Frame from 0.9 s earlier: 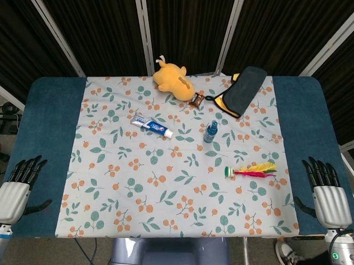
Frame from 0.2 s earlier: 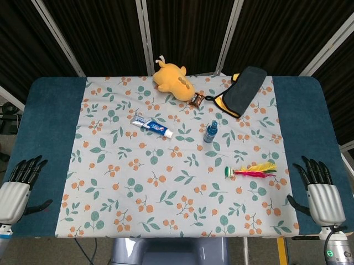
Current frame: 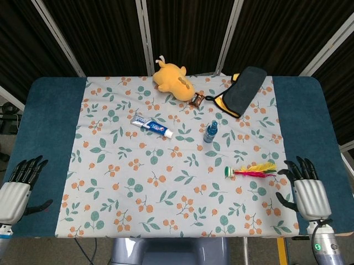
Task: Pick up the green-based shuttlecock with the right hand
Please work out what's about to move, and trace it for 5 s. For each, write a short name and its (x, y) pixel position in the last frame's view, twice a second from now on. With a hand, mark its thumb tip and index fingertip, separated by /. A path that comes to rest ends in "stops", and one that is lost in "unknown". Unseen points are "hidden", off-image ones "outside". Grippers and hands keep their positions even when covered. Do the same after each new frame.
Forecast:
green-based feather shuttlecock: (251, 171) (251, 171) (251, 171) (251, 171) (251, 171) (251, 171) (251, 172) (251, 168) (261, 165) (255, 163) (263, 163)
right hand: (277, 193)/(278, 173) (257, 188)/(259, 174) (258, 181)/(260, 171) (265, 177)/(266, 171) (268, 176)/(269, 172) (269, 176)/(269, 173) (269, 176)/(269, 174) (268, 169)/(269, 167) (269, 161)/(269, 158) stops

